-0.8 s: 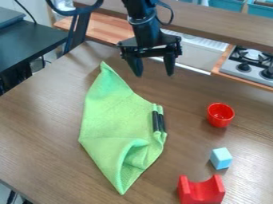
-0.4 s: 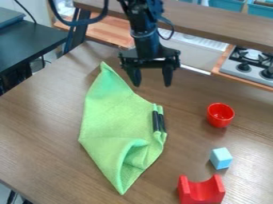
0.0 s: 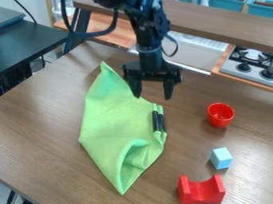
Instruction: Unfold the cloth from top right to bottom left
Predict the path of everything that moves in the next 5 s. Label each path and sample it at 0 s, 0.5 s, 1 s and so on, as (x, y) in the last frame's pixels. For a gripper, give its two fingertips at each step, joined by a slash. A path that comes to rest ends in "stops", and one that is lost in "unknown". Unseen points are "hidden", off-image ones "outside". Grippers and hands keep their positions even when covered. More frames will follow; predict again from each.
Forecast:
green cloth: (120, 128) (120, 128) (121, 127) (125, 128) (129, 130) (130, 129) (131, 129) (129, 129) (128, 130) (121, 129) (103, 130)
black robot gripper: (138, 97)/(167, 99) (135, 112)/(164, 114) (137, 123)/(161, 125) (145, 128)/(158, 129) (151, 128)/(158, 127) (153, 123)/(159, 122) (154, 118)/(160, 117) (131, 113)/(136, 111) (99, 109)/(104, 107) (64, 113)/(70, 111) (34, 117)/(39, 115)

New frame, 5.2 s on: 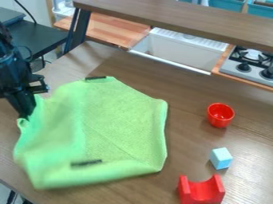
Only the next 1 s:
green cloth: (92, 132) (88, 137) (89, 138)
black robot gripper: (24, 118)/(30, 115) (23, 120)/(29, 118) (22, 120)/(38, 122)

